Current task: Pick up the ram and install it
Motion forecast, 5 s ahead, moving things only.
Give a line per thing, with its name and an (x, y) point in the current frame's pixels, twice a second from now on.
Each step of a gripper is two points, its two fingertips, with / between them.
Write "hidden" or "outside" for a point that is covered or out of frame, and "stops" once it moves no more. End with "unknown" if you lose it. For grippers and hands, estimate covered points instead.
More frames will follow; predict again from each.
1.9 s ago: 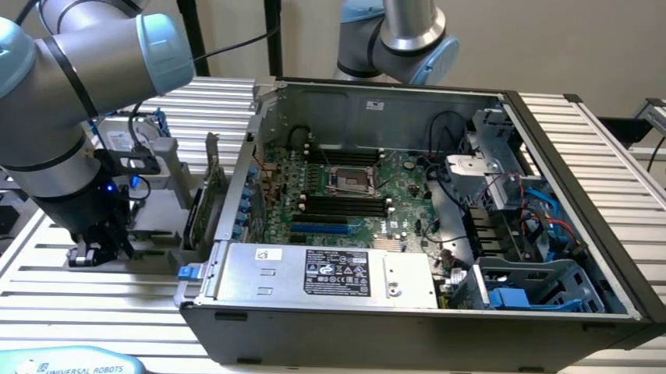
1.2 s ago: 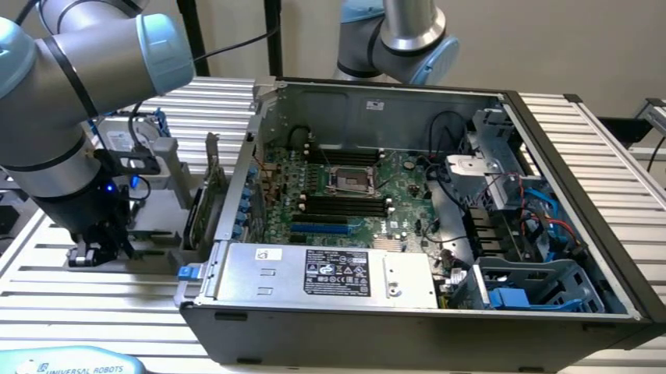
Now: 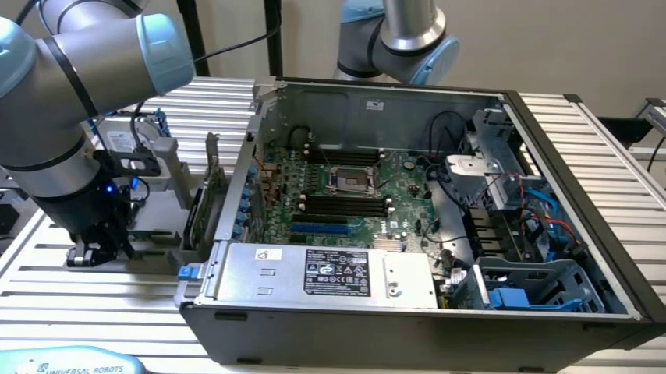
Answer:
green RAM stick: (122, 253) (120, 251) (115, 245) (108, 237) (104, 227) (99, 217) (94, 207) (91, 195) (93, 183) (99, 168) (113, 160)
gripper: (124, 255)/(123, 257) (124, 254)/(123, 256) (119, 247)/(118, 250) (113, 238)/(112, 240) (107, 228)/(106, 230) (100, 217)/(99, 220) (95, 205)/(94, 208) (96, 193)/(94, 195) (100, 179)/(99, 181) (108, 164)/(107, 167) (122, 151)/(121, 153)

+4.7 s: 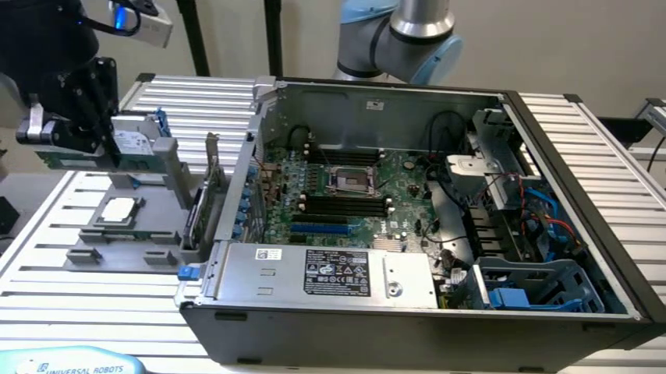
green RAM stick: (101, 162) (120, 158) (140, 154) (159, 150) (180, 146) (203, 146) (223, 146) (244, 145) (266, 144) (281, 140) (292, 133)
gripper: (113, 158)/(111, 161) (129, 148)/(128, 150) (149, 144)/(148, 147) (171, 143)/(170, 146) (193, 143)/(192, 145) (214, 143)/(214, 145) (236, 142)/(235, 144) (257, 142)/(257, 144) (278, 141)/(277, 143) (293, 137)/(293, 139) (302, 130)/(302, 132)

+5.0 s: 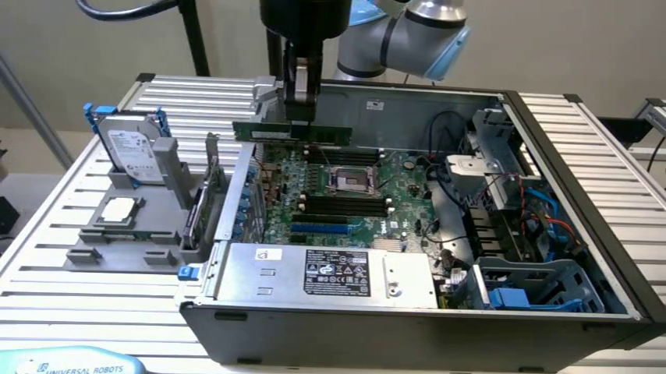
green RAM stick: (292, 133) (305, 130) (320, 128) (338, 130) (349, 132) (353, 135) (353, 138) stops
gripper: (302, 130)/(302, 132) (313, 125)/(313, 127) (329, 125)/(329, 127) (346, 127)/(346, 129) (357, 129)/(358, 131) (359, 132)/(359, 134) (358, 136)/(359, 137) stops

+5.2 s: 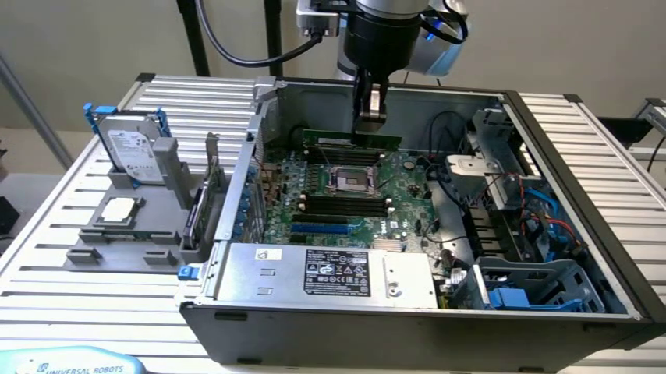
green RAM stick: (353, 140) (353, 140) (352, 139) (350, 140) (350, 142) (349, 147) (349, 153) (349, 160) (350, 167) (350, 173) (350, 179)
gripper: (358, 138)/(358, 140) (358, 138)/(358, 140) (357, 137)/(357, 139) (356, 137)/(356, 138) (355, 140)/(355, 142) (354, 145)/(354, 147) (354, 150)/(354, 152) (354, 158)/(355, 160) (354, 166)/(355, 167) (355, 172)/(355, 173) (354, 176)/(355, 178)

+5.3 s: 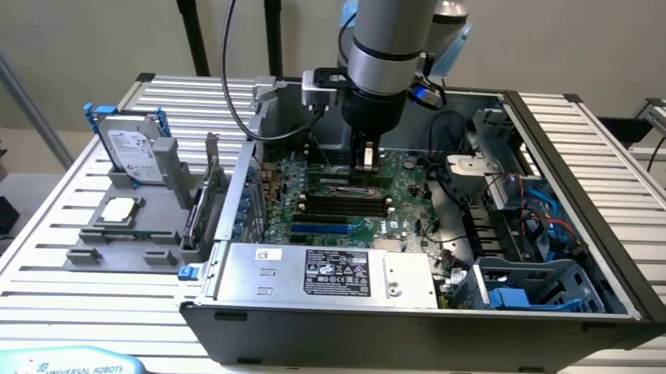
green RAM stick: (350, 182) (349, 186) (349, 190) (349, 194) (348, 197) (348, 199) stops
gripper: (354, 179)/(354, 180) (354, 183)/(354, 184) (353, 187)/(353, 189) (353, 192)/(353, 193) (353, 195)/(353, 197) stops

